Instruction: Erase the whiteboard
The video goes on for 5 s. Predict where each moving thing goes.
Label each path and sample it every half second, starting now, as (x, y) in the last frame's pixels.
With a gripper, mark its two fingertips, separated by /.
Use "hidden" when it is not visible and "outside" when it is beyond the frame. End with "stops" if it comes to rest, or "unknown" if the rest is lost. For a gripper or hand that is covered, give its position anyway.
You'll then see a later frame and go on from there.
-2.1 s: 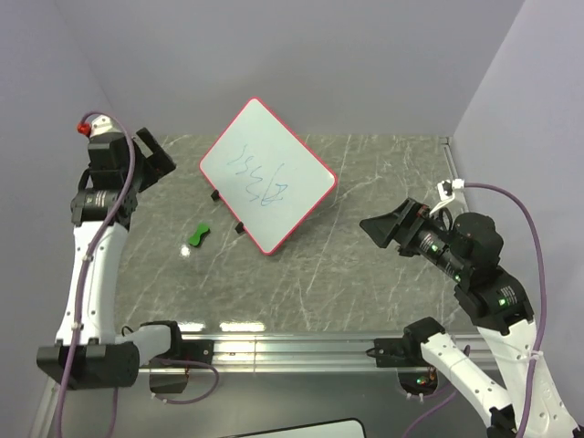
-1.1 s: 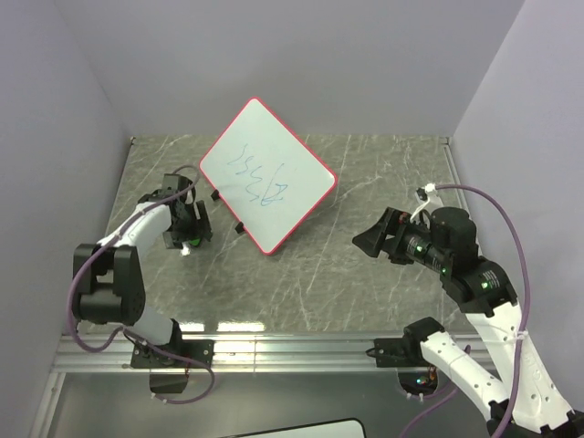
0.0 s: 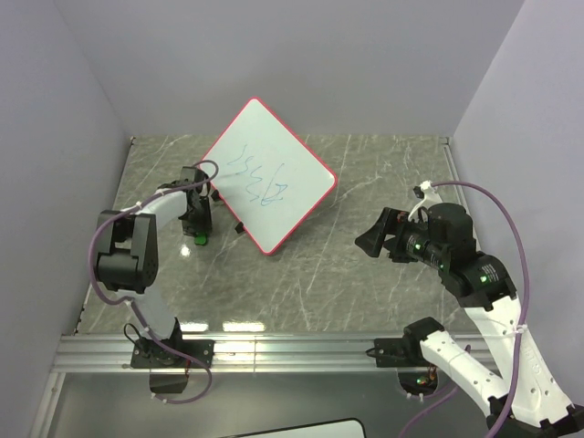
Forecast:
green eraser: (201, 234) (205, 222) (213, 193) (231, 193) (244, 196) (275, 179) (281, 187) (267, 205) (269, 200) stops
robot's left gripper: (197, 235)/(208, 233) (200, 235)/(207, 233) (209, 195)/(216, 193) (230, 202)/(237, 200) (239, 197)/(246, 195) (287, 174)/(294, 173) (277, 191)/(283, 190) (264, 207)/(270, 205) (292, 182)/(298, 180) (261, 204)/(266, 201) (270, 192)/(276, 190)
robot's right gripper: (357, 239)/(382, 243) (353, 227)/(379, 232) (335, 160)/(360, 169) (317, 148)/(338, 156) (302, 170)/(310, 173) (301, 176)/(304, 177) (302, 178)/(305, 178) (303, 178)/(306, 179) (306, 180)/(309, 181) stops

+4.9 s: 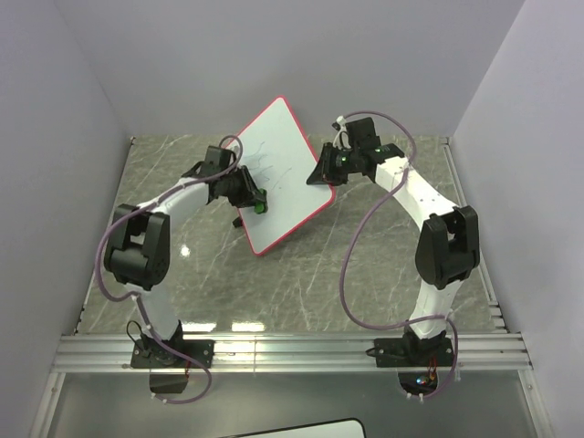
green eraser: (260, 202) (296, 176) (253, 200) (300, 170) (273, 179) (258, 186) (279, 161) (248, 170) (258, 162) (284, 150) (259, 150)
robot's left gripper: (261, 202)/(266, 200) (295, 178)/(301, 176) (252, 204)/(257, 200) (298, 169)/(303, 168) (279, 177)/(284, 175) (254, 193)/(259, 189) (286, 161)/(290, 158) (248, 173)/(252, 169) (257, 165)/(261, 162) (287, 150)/(290, 149) (259, 153)/(263, 150)
robot's right gripper: (308, 183)/(311, 184) (310, 185)/(313, 186) (309, 188)/(312, 189) (311, 189)/(314, 190) (311, 190)/(314, 191) (310, 190)/(313, 191) (309, 190)/(312, 190) (309, 190)/(312, 190) (309, 192)/(311, 193) stops

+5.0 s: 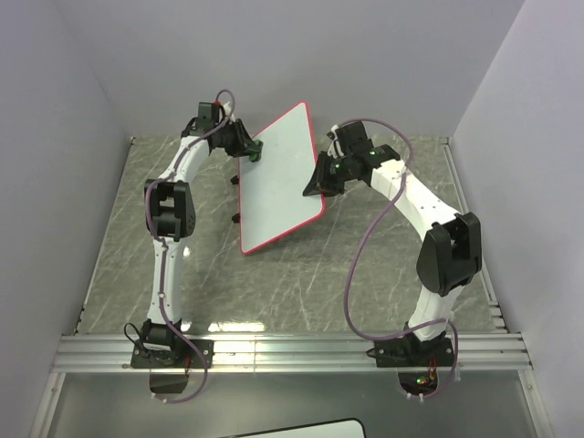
red-framed whiteboard: (279, 178) (278, 178) (277, 180) (277, 180) (275, 182) (275, 183) (276, 184) (275, 184) (268, 183) (253, 187) (251, 180)
green eraser: (255, 151) (260, 152) (289, 145) (273, 147) (258, 153) (255, 156) (263, 157) (287, 151) (254, 157) (200, 164) (158, 182)
robot's left gripper: (256, 154)/(261, 152) (257, 155)/(261, 153) (296, 147)/(300, 146) (270, 150)/(275, 148) (261, 156)/(266, 156) (284, 162)/(289, 162) (254, 161)/(260, 161) (294, 152)/(299, 153) (251, 158)/(256, 156) (203, 165)/(208, 162) (155, 179)/(160, 174)
robot's right gripper: (305, 196)/(308, 196) (302, 199)/(304, 200) (301, 201)/(304, 203) (301, 202)/(304, 204) (296, 204)/(300, 205) (297, 208)/(302, 210) (296, 209)/(301, 210) (296, 210)/(301, 211) (294, 213)/(300, 213) (283, 216)/(288, 216) (280, 184)/(280, 184)

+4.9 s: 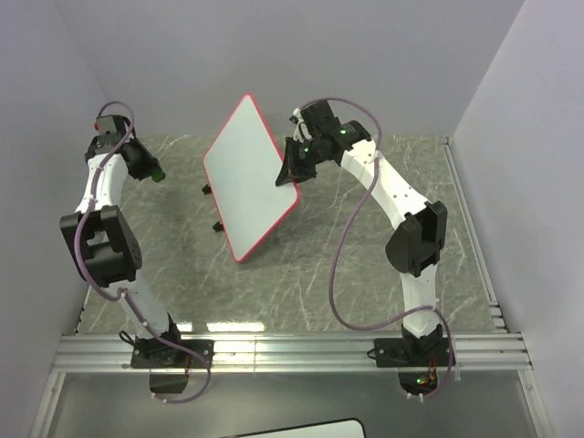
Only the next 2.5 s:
red-framed whiteboard: (249, 178) (256, 188) stops
green eraser: (156, 171) (164, 217) (168, 218) stops
robot's left gripper: (155, 172)/(160, 167) (161, 219)/(166, 215) (155, 226)/(170, 215) (147, 215)/(172, 195) (162, 205)/(188, 186) (157, 197)/(184, 177)
robot's right gripper: (280, 184)/(280, 184) (284, 196)/(295, 197) (293, 179)/(314, 181) (340, 171)/(363, 176) (359, 189)/(380, 193) (366, 230)/(384, 232)

